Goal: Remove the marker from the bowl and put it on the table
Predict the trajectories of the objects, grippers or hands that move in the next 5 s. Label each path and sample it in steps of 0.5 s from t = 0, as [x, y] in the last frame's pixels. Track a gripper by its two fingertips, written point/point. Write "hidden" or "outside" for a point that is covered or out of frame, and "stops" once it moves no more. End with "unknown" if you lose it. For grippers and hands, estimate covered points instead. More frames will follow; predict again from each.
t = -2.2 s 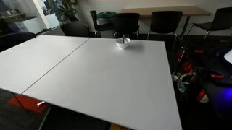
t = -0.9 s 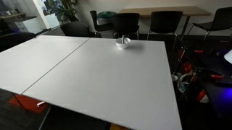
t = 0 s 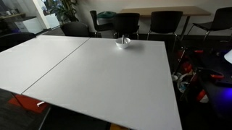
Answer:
gripper: outside outside [140, 1]/[126, 3] [139, 4]/[125, 6] [134, 17]/[121, 18] [131, 23]/[120, 24] [130, 29]/[120, 29] [130, 34]/[122, 35] [128, 36]/[121, 36] [126, 37]/[120, 37] [125, 38]/[119, 38]

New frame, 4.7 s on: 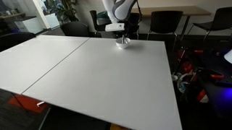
black and silver marker: [123, 39] [123, 39] [123, 39] [122, 40] [121, 39] [118, 34] [114, 31] [109, 33] [106, 34] [107, 41] [109, 47]
gripper: [125, 37]/[119, 37] [125, 38]/[120, 39] [125, 39]/[120, 40] [124, 40]/[122, 40] [122, 38]/[120, 38] [119, 30]/[117, 31] [116, 27]/[113, 27] [110, 29]/[107, 29] [106, 32]/[103, 33] [104, 39]/[103, 40] [106, 42]/[103, 44]

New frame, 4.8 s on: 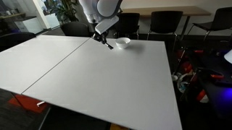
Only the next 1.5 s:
black and silver marker: [107, 45] [112, 49] [114, 50] [115, 49]
gripper: [105, 42]/[103, 43] [107, 39]/[101, 44] [110, 33]/[102, 41] [110, 27]/[101, 35]

